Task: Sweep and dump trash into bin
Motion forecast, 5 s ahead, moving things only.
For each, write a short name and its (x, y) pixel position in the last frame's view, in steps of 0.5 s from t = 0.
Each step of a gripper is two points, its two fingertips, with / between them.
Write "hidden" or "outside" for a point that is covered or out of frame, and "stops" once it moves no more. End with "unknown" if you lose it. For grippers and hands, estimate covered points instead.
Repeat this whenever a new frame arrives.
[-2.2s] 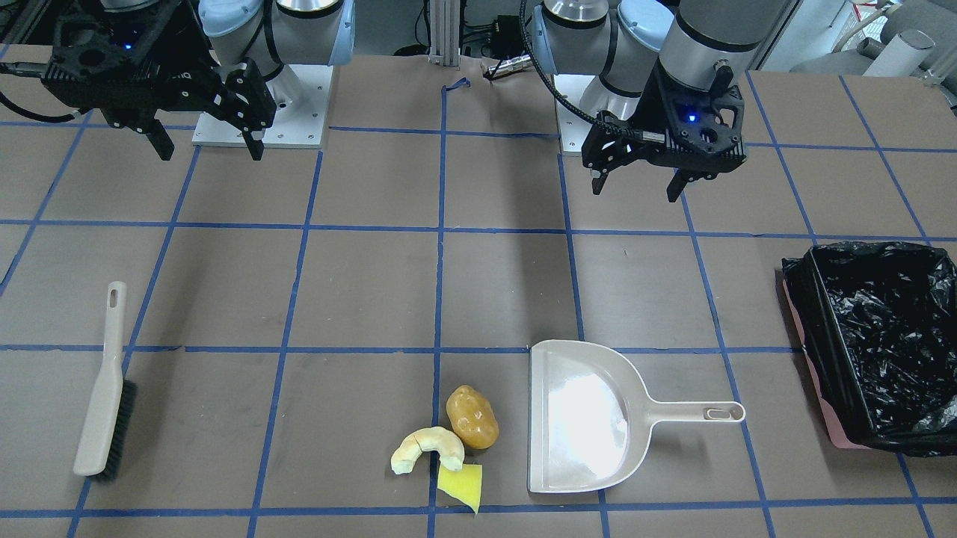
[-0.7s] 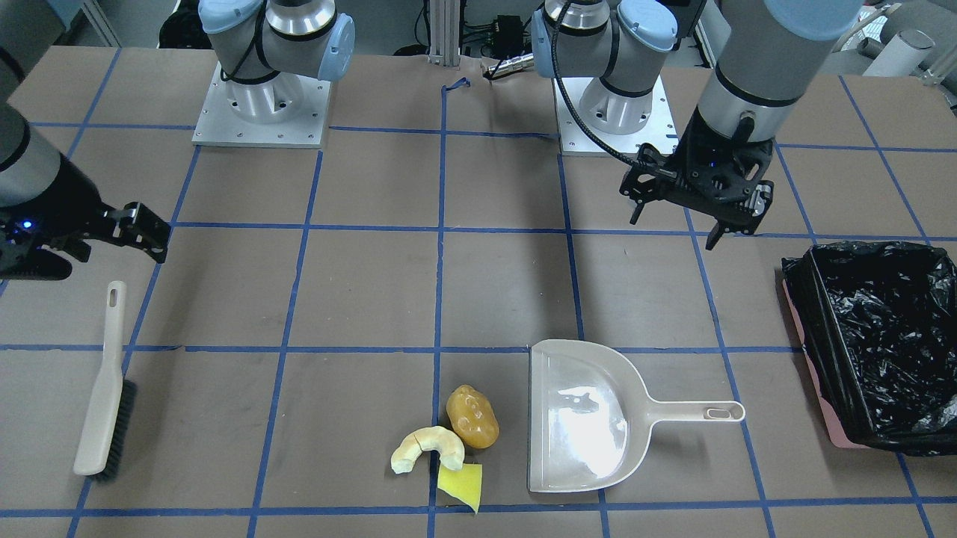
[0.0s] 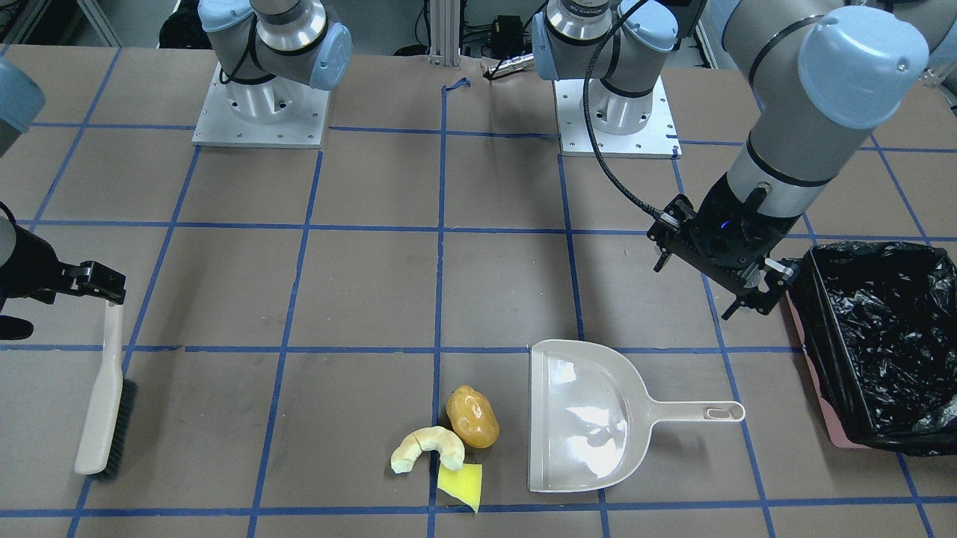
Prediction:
white hand brush: (108, 392) (105, 393) (102, 394) (99, 396) (162, 401) (229, 407) (295, 412) (332, 413) (365, 414) (388, 412) (411, 410)
pale curved peel: (428, 447) (428, 447) (428, 447) (428, 447) (428, 447) (428, 447) (428, 447) (428, 447) (428, 447) (440, 447) (453, 447)
robot's left gripper: (710, 366)/(662, 312) (688, 450)/(667, 388) (689, 468)/(679, 407) (676, 454)/(668, 394) (668, 443)/(660, 384) (662, 436)/(656, 378) (658, 434)/(652, 377) (655, 431)/(650, 381) (649, 417)/(647, 398) stops
robot's right gripper: (125, 307)/(63, 306) (145, 300)/(89, 304) (134, 302)/(103, 304) (123, 304)/(106, 306) (161, 298)/(142, 299) (244, 297)/(226, 296) (314, 312)/(296, 310) (362, 317)/(345, 315) (386, 316)/(370, 314) (406, 319)/(391, 317) (429, 318)/(414, 315)

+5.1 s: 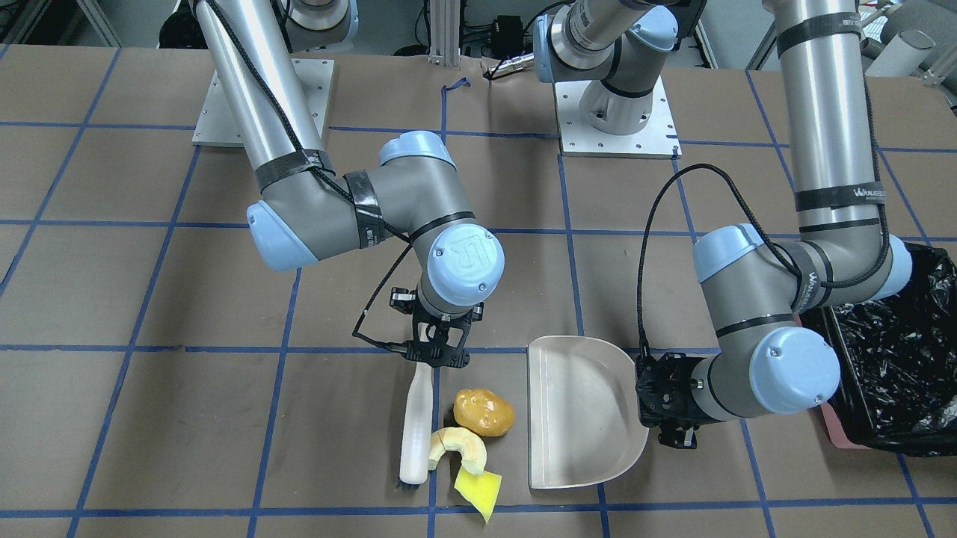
white hand brush: (417, 409) (438, 402) (458, 395) (478, 390) (496, 388) (515, 384) (534, 380) (551, 381) (563, 381) (560, 373) (557, 367)
brown potato: (483, 412) (494, 409) (505, 405) (519, 403) (538, 401) (556, 400) (571, 401) (588, 405) (602, 408) stops
pale curved peel: (456, 447) (477, 448) (498, 449) (516, 450) (533, 451) (547, 452) (557, 455) (567, 457) (576, 458) stops
yellow sponge piece: (478, 492) (492, 493) (505, 495) stops
robot's right gripper: (437, 317)/(422, 314) (460, 313)/(445, 310) (477, 306)/(462, 304) (493, 300)/(478, 297) (514, 299)/(499, 296) (534, 299)/(519, 296) (553, 295)/(538, 292) (571, 297)/(556, 294) (590, 297)/(575, 294) (601, 289)/(585, 286) (581, 274)/(565, 272)

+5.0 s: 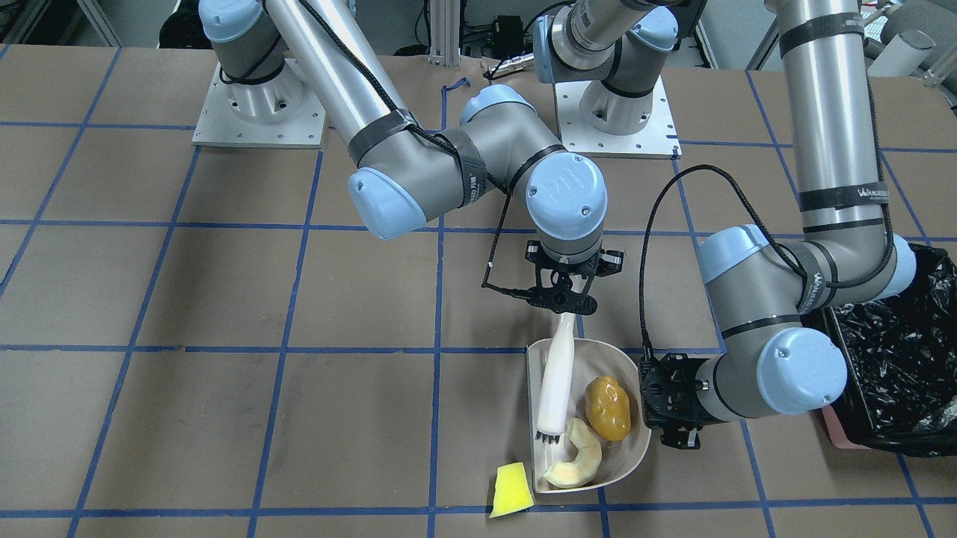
white hand brush: (558, 366) (525, 398) (493, 430) (461, 462) (441, 508) (450, 513) (465, 510) (479, 498) (492, 471) (500, 453) (508, 435)
yellow sponge piece: (510, 490) (510, 490) (510, 490) (510, 490) (510, 490) (510, 490) (510, 490) (515, 485) (527, 472) (536, 465) (545, 458)
robot's right gripper: (582, 274)/(566, 272) (534, 292)/(517, 291) (465, 318)/(448, 320) (430, 366)/(413, 370) (396, 393)/(379, 400) (386, 408)/(369, 417) (390, 411)/(374, 420) (414, 401)/(400, 410) (431, 372)/(417, 381) (446, 341)/(431, 348) (468, 328)/(453, 333)

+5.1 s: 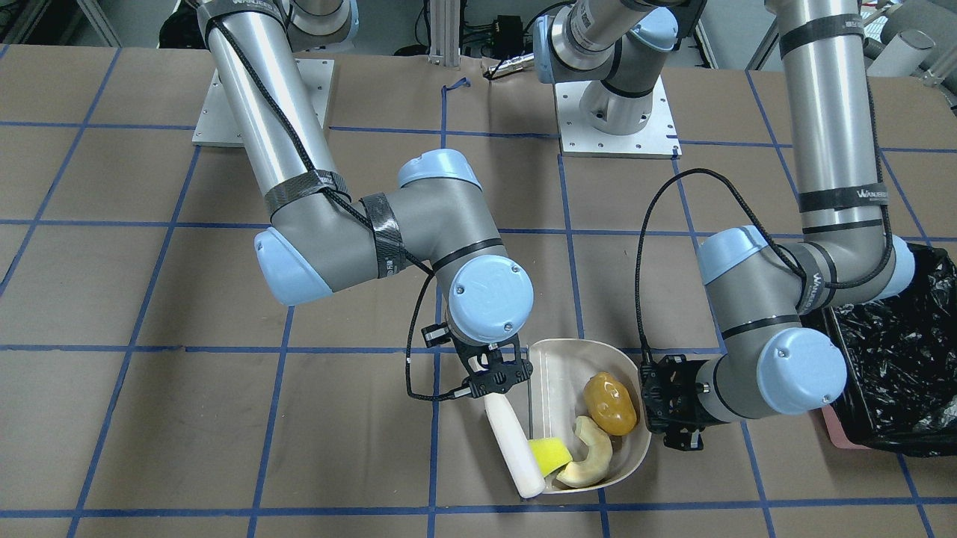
white hand brush: (510, 430) (526, 424) (542, 417) (536, 418) (508, 426) (479, 433) (366, 421) (253, 409) (167, 401) (128, 397) (117, 396)
white dustpan: (606, 414) (606, 414) (606, 414) (606, 414) (606, 414) (606, 414) (609, 418) (613, 421) (640, 422) (711, 408) (813, 378)
brown potato: (610, 403) (607, 396) (604, 388) (603, 384) (603, 384) (603, 384) (606, 385) (610, 386) (636, 383) (704, 365) (805, 331)
pale curved peel: (589, 453) (598, 449) (606, 444) (610, 442) (610, 442) (610, 442) (616, 445) (622, 447) (652, 446) (728, 427) (839, 388)
yellow sponge piece: (547, 456) (560, 452) (574, 449) (577, 448) (571, 451) (565, 454) (572, 459) (578, 463) (611, 464) (694, 450) (817, 415)
robot's left gripper: (649, 412)/(648, 408) (649, 412)/(648, 408) (649, 412)/(648, 408) (649, 413)/(648, 408) (649, 413)/(648, 408) (648, 413)/(647, 408) (648, 416)/(647, 411) (656, 416)/(655, 411) (671, 409)/(670, 404) (747, 391)/(745, 386) (859, 346)/(855, 341)
robot's right gripper: (473, 326)/(458, 331) (492, 319)/(477, 323) (519, 315)/(504, 318) (540, 313)/(525, 316) (525, 315)/(509, 317) (485, 320)/(468, 321) (399, 313)/(381, 312) (294, 304)/(277, 302) (200, 306)/(183, 305) (156, 303)/(139, 303) (138, 305)/(120, 305)

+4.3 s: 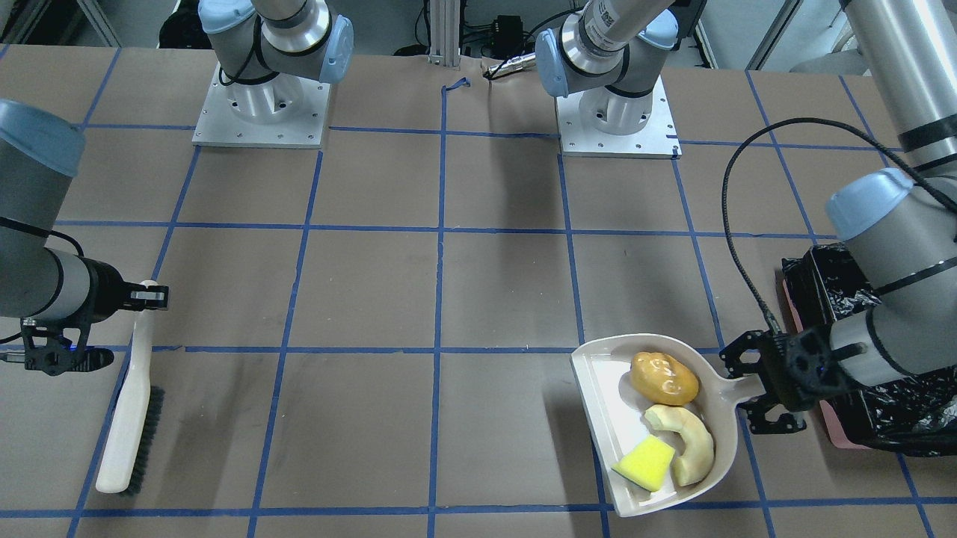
white hand brush: (132, 398) (121, 396) (111, 395) (109, 395) (108, 396) (108, 396) (111, 396) stops
white dustpan: (670, 420) (772, 390) (875, 359) (913, 329) (933, 299) (947, 278) stops
brown potato: (664, 378) (764, 344) (865, 311) (907, 285) (934, 261) (944, 242) (918, 238) (910, 243) stops
pale curved peel: (683, 442) (795, 403) (906, 364) hidden hidden hidden (949, 274) (912, 296) (885, 311) (868, 321) (851, 330)
yellow sponge piece: (644, 463) (768, 429) (891, 395) (930, 364) (945, 334) (953, 309) (936, 302) (876, 320) (845, 328) stops
robot's left gripper: (712, 402)/(710, 396) (812, 363)/(809, 358) (924, 324)/(919, 319) outside outside outside outside outside outside outside outside
robot's right gripper: (167, 304)/(150, 303) (141, 305)/(123, 304) (141, 304)/(124, 304) (140, 307)/(123, 306) (141, 307)/(124, 306) (144, 307)/(127, 306) (145, 307)/(128, 306) (150, 310)/(122, 308) (150, 311)/(116, 310) (135, 315)/(78, 312) (109, 285)/(35, 279)

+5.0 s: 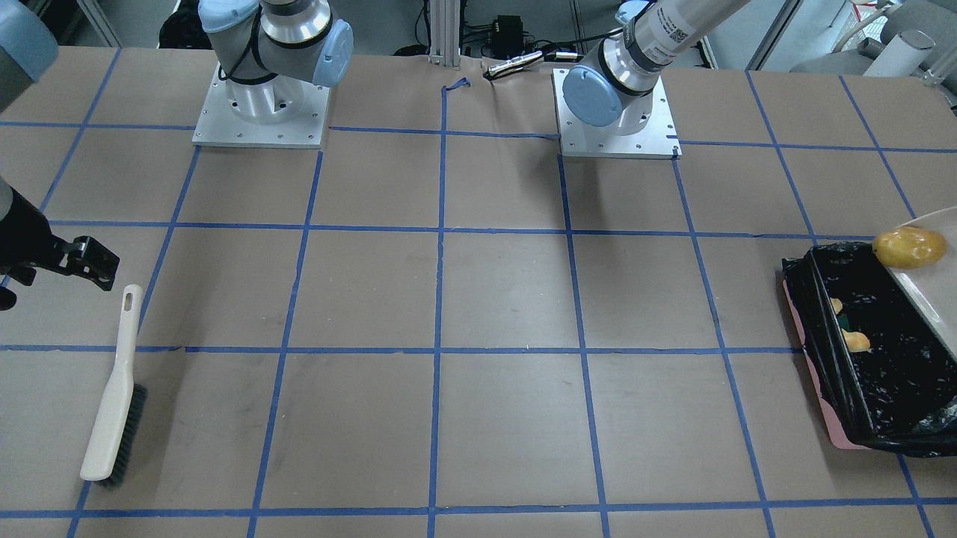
white dustpan: (948, 279) (949, 278) (935, 293) (919, 310) (893, 327) (792, 351) (691, 376) (662, 392) (641, 406) (625, 417) (619, 419)
brown potato: (909, 247) (849, 284) hidden hidden hidden hidden (840, 288) hidden hidden hidden hidden
robot's left gripper: outside outside outside outside (920, 327)/(918, 322) (810, 358)/(809, 353) (731, 378)/(730, 372) (683, 390)/(682, 385) (677, 412)/(676, 407) (665, 415)/(664, 410) (659, 418)/(658, 413)
robot's right gripper: (109, 285)/(36, 280) (132, 252)/(55, 245) (240, 228)/(163, 219) (243, 199)/(162, 192) stops

